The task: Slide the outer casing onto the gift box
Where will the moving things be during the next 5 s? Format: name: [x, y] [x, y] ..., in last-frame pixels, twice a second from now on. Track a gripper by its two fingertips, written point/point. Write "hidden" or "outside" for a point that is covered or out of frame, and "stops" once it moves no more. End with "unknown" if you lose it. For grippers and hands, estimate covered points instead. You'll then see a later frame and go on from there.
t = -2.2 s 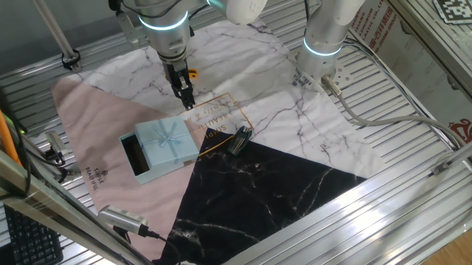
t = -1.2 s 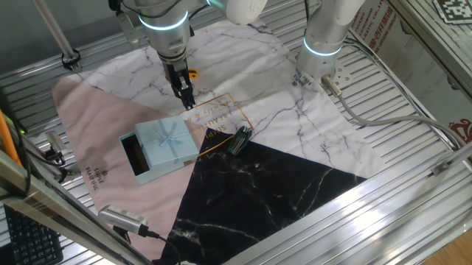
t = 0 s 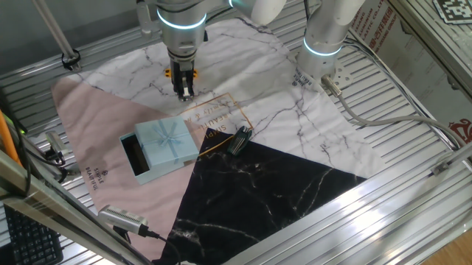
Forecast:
gripper: [183, 102]/[181, 94] [182, 98]/[182, 98] [181, 104]/[181, 104] [180, 110]/[180, 110] [182, 113]/[182, 113] [184, 118]/[184, 118] [185, 122]/[185, 122] [188, 122]/[188, 122] stops

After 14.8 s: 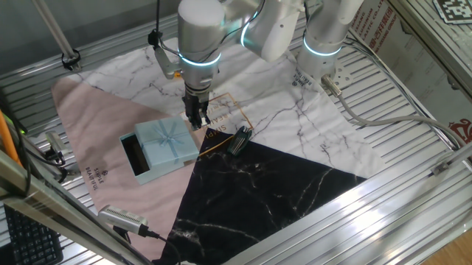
light blue outer casing with bow: [167, 144] [167, 144] [167, 144] [167, 144] [166, 144] [166, 144] [164, 144] [162, 145] [158, 147] [153, 149] [150, 151]
gripper: [195, 129]/[195, 129] [192, 132]/[192, 132] [192, 131]/[192, 131] [191, 132]/[191, 132] [191, 133]/[191, 133] [190, 133]/[190, 133] [190, 135]/[190, 135] [188, 134]/[188, 134] [185, 135]/[185, 135] [180, 137]/[180, 137] [176, 137]/[176, 137]

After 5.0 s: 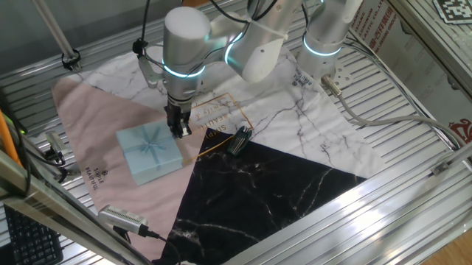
gripper: [175, 138]/[175, 138] [174, 139]/[174, 139] [175, 140]/[175, 140] [173, 145]/[173, 145] [174, 144]/[174, 144] [179, 143]/[179, 143] [184, 140]/[184, 140] [184, 139]/[184, 139] [167, 142]/[167, 142] [156, 144]/[156, 144] [145, 149]/[145, 149]

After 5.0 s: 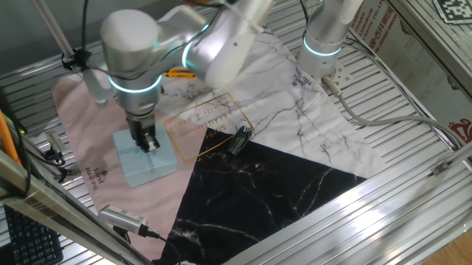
gripper: [145, 149]/[145, 149] [137, 153]/[137, 153] [133, 152]/[133, 152] [132, 146]/[132, 146] [124, 147]/[124, 147] [123, 149]/[123, 149] [123, 149]/[123, 149] [123, 150]/[123, 148] [125, 153]/[122, 144] [126, 155]/[120, 139] [125, 156]/[121, 139]

